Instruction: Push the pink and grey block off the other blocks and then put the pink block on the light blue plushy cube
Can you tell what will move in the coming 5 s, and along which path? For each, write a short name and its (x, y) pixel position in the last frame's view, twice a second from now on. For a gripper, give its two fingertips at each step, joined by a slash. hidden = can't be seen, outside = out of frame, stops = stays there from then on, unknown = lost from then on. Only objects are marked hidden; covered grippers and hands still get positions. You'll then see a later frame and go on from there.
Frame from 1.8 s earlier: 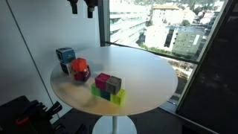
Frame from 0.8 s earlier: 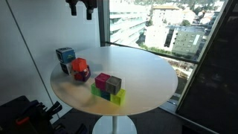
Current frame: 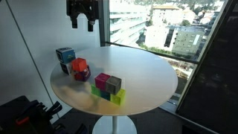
gripper: (90, 32)/(75, 29) (92, 39)/(78, 36) (93, 45)/(80, 42) (93, 47)/(79, 44) (92, 48)/(79, 45) (88, 55)/(75, 51) (87, 62)/(75, 57) (86, 70)/(75, 64) (88, 77)/(78, 69) (92, 81)/(81, 73) (93, 86)/(83, 77)

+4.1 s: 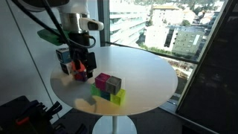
pink block: (103, 81) (103, 81) (103, 81) (103, 81) (103, 81) (103, 81) (104, 81) (105, 80) (106, 79) (110, 77) (109, 76)
grey block: (113, 85) (113, 85) (113, 85) (113, 85) (113, 85) (113, 85) (114, 85) (115, 84) (116, 83) (121, 85) (124, 87)
gripper: (89, 78)/(79, 70) (92, 82)/(81, 75) (93, 86)/(83, 78) (94, 89)/(84, 81) (96, 90)/(85, 82) (99, 89)/(89, 81) (101, 89)/(90, 81) (103, 86)/(93, 79) (105, 85)/(95, 78) (108, 82)/(97, 76) (110, 80)/(100, 74)

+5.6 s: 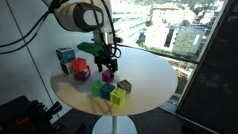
pink block: (108, 76) (108, 76) (108, 76) (108, 76) (108, 76) (108, 76) (108, 76) (108, 76) (108, 76) (108, 71) (107, 67)
gripper: (112, 78)/(101, 72) (110, 75)/(100, 69) (112, 73)/(102, 68) (112, 73)/(102, 67) (112, 74)/(102, 68) (113, 74)/(103, 69) (113, 76)/(103, 71) (113, 76)/(104, 71) (114, 76)/(104, 71) (112, 76)/(106, 73) (113, 70)/(107, 68)

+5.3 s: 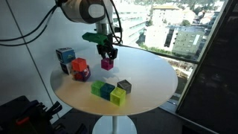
pink block: (107, 64) (103, 55) (99, 47) (92, 41) (87, 39) (86, 38) (84, 38) (78, 37) (74, 38) (70, 38) (66, 40)
gripper: (111, 64)/(105, 62) (108, 55)/(102, 53) (103, 46)/(96, 45) (96, 40)/(89, 39) (91, 38)/(83, 37) (90, 38)/(83, 37) (88, 37)/(81, 37) (82, 36)/(75, 36) (79, 36)/(71, 36) (74, 37)/(66, 37) (70, 39)/(62, 39)

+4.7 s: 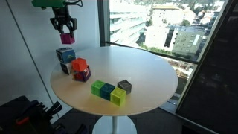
pink block: (68, 39) (65, 41) (65, 42) (64, 42) (64, 43) (64, 43) (64, 44) stops
gripper: (72, 38)/(64, 37) (70, 40)/(62, 40) (70, 41)/(62, 40) (68, 41)/(60, 41) (68, 42)/(60, 42) (69, 42)/(61, 41) (68, 42)/(60, 42) (68, 43)/(60, 43) (70, 43)/(58, 42) stops

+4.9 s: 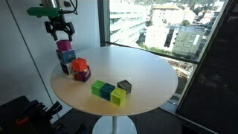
gripper: (71, 41)/(57, 41) (71, 40)/(57, 39) (72, 38)/(58, 37) (72, 37)/(58, 35) (71, 38)/(58, 35) (72, 38)/(58, 36) (72, 38)/(58, 36) (73, 35)/(60, 33) (75, 32)/(62, 31) (75, 28)/(63, 27) (75, 22)/(63, 21)

